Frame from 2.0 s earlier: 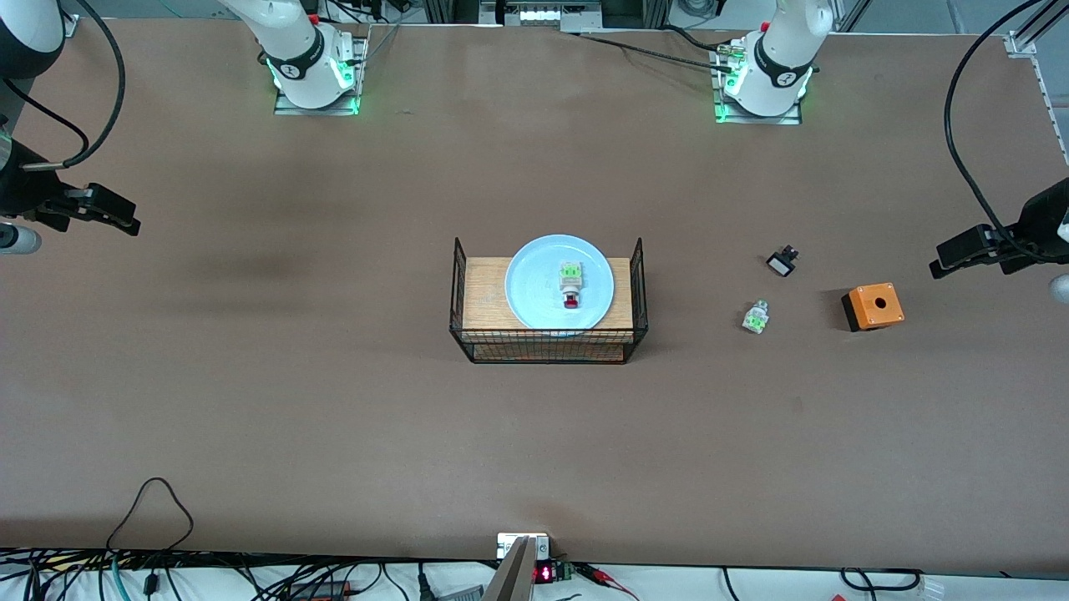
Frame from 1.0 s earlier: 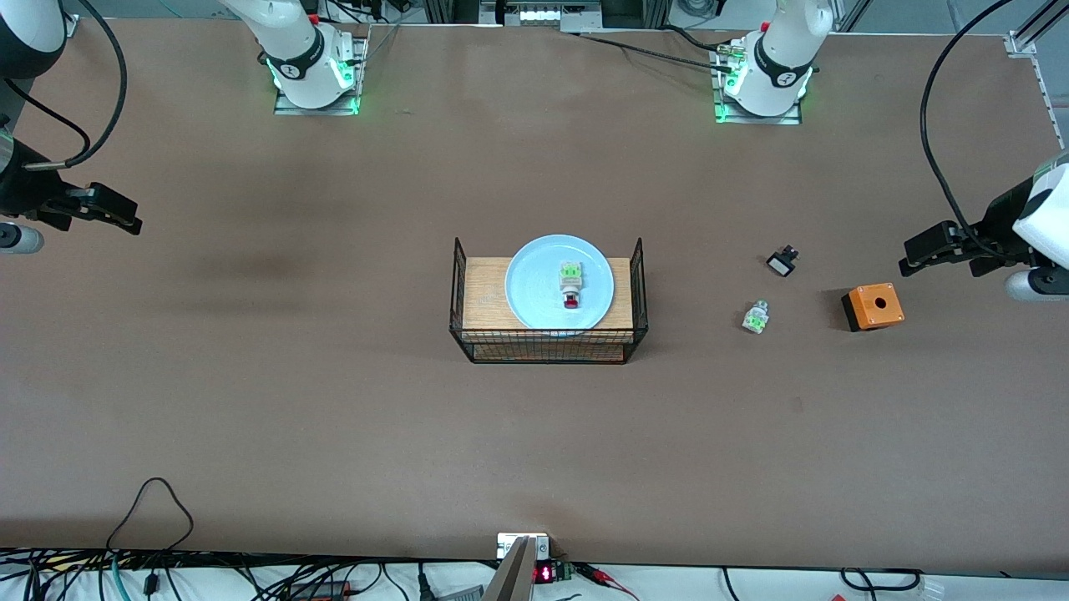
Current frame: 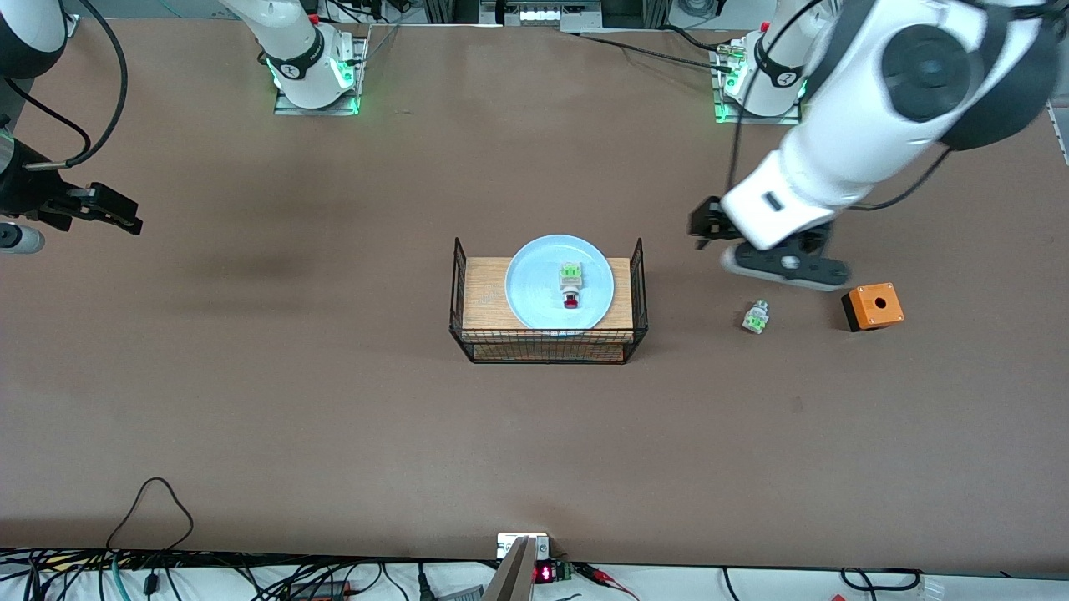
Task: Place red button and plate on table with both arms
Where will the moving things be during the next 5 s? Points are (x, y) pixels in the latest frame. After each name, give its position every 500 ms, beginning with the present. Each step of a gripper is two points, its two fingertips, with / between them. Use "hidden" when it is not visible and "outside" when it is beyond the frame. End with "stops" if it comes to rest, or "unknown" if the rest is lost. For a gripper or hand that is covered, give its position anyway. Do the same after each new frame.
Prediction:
robot's left gripper: (699, 244)/(761, 256) (614, 252)/(674, 265) (586, 284)/(643, 294) (568, 286)/(623, 293) (554, 288)/(608, 293) (542, 280)/(594, 287) (543, 281)/(593, 287) (546, 282)/(594, 288) (551, 282)/(592, 288) (560, 285)/(582, 288) (566, 274)/(590, 277)

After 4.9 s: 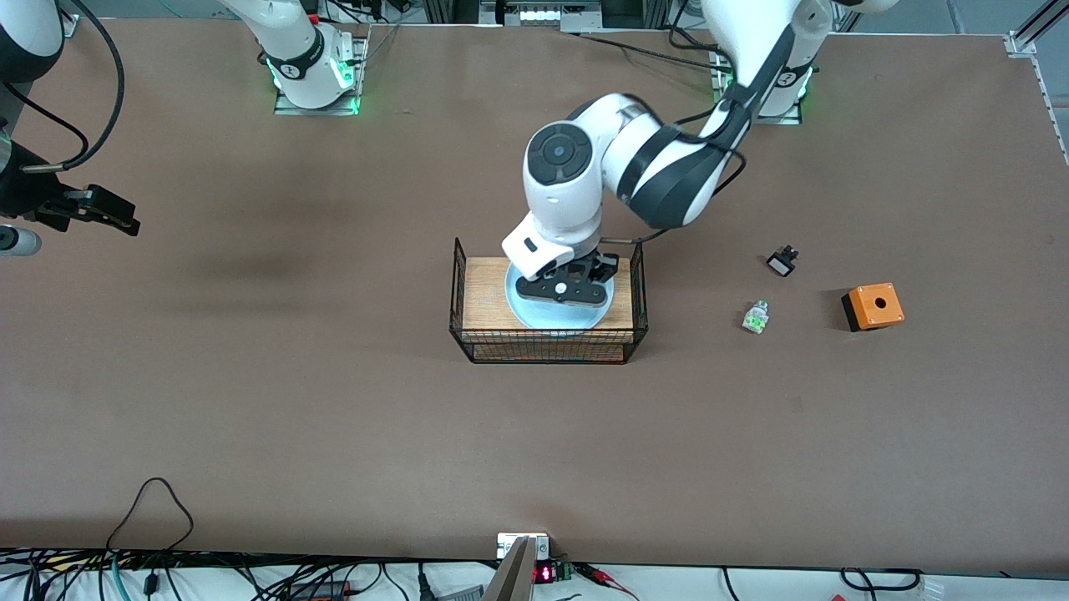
red push button with white-green body: hidden hidden hidden (807, 239) (917, 250) (925, 297) (905, 324) (859, 351) (813, 379) (788, 394) (788, 396)
robot's left gripper: (563, 280)/(586, 282) (614, 254)/(640, 256) (698, 229)/(728, 229) (795, 217)/(826, 217) (893, 237)/(925, 241) (903, 285)/(935, 291) (885, 315)/(913, 321) (811, 372)/(833, 377) (795, 380)/(816, 386) (777, 391)/(797, 397) (774, 395)/(798, 402)

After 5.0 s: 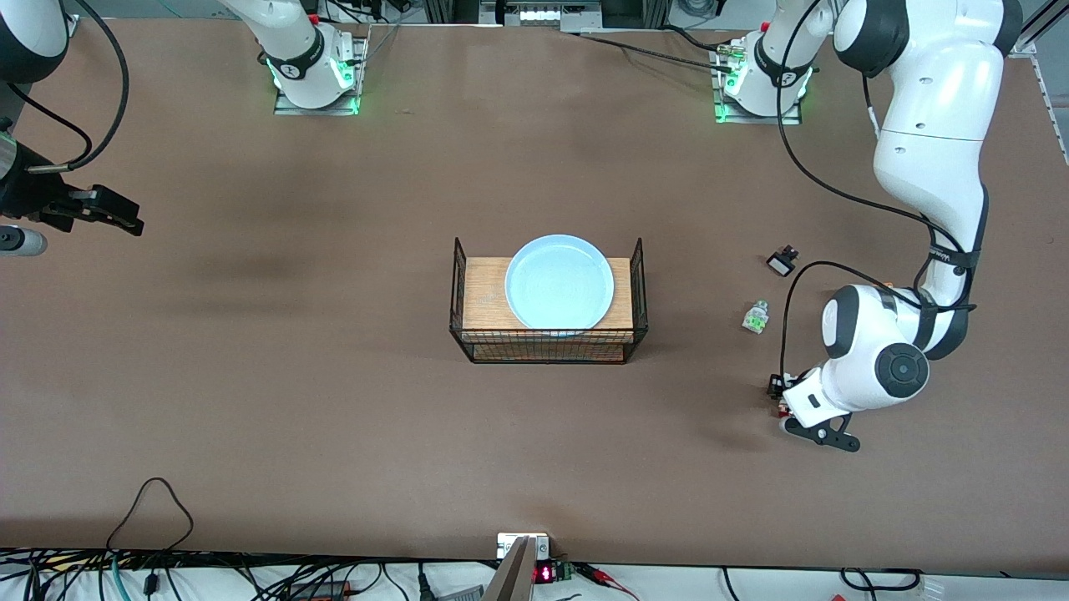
robot's left gripper: (774, 395)/(797, 402) (770, 395)/(814, 408) (796, 397)/(845, 410) (829, 372)/(886, 387) (849, 328)/(912, 344) (867, 305)/(934, 319) (902, 254)/(965, 265) (914, 203)/(991, 216) (924, 197)/(1003, 205) (895, 240)/(964, 250) (879, 269)/(943, 278)
robot's right gripper: (73, 226)/(137, 230) (73, 226)/(137, 230) (87, 227)/(152, 229) (148, 230)/(213, 222) (201, 225)/(265, 220) (339, 197)/(397, 207) (421, 201)/(470, 225) (496, 226)/(533, 259) (502, 243)/(536, 277) (508, 252)/(538, 282) (522, 262)/(535, 274)

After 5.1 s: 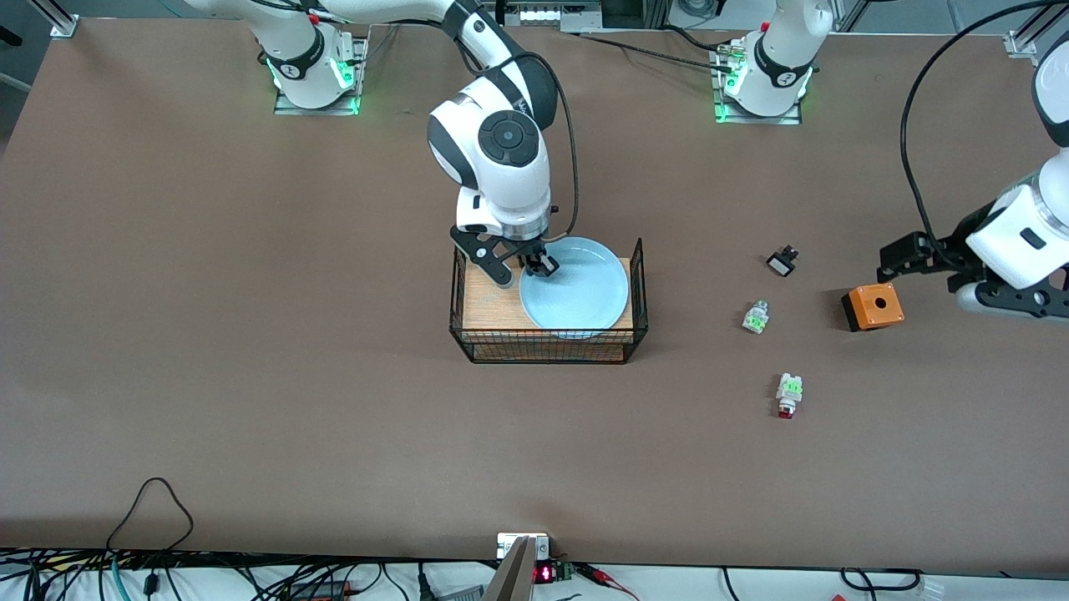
light blue plate: (575, 287) (576, 289) (568, 286) (479, 285) (386, 284) (326, 286) (285, 290) (268, 289) (278, 286) stops
robot's left gripper: (882, 278)/(948, 287) (924, 275)/(1000, 282) (920, 282)/(993, 288) (929, 286)/(1001, 292) (925, 290)/(996, 295) (925, 291)/(995, 297) stops
robot's right gripper: (525, 265)/(532, 271) (536, 261)/(537, 262) (527, 253)/(528, 254) (459, 239)/(461, 240) (337, 252)/(338, 253) (206, 272)/(208, 273) (192, 289)/(193, 289) (218, 287)/(220, 287) (217, 281)/(230, 281) (163, 271)/(209, 271) (133, 258)/(186, 258)

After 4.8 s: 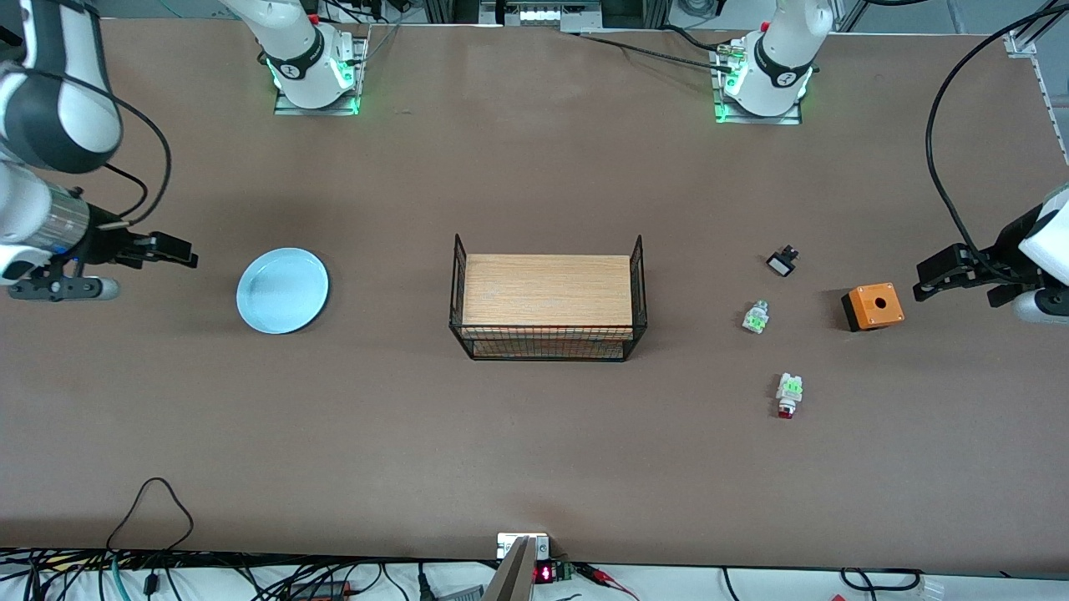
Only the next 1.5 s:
robot's right gripper: (142, 263)/(193, 262) (123, 256)/(182, 254) (108, 249)/(173, 247) (100, 244)/(164, 243)

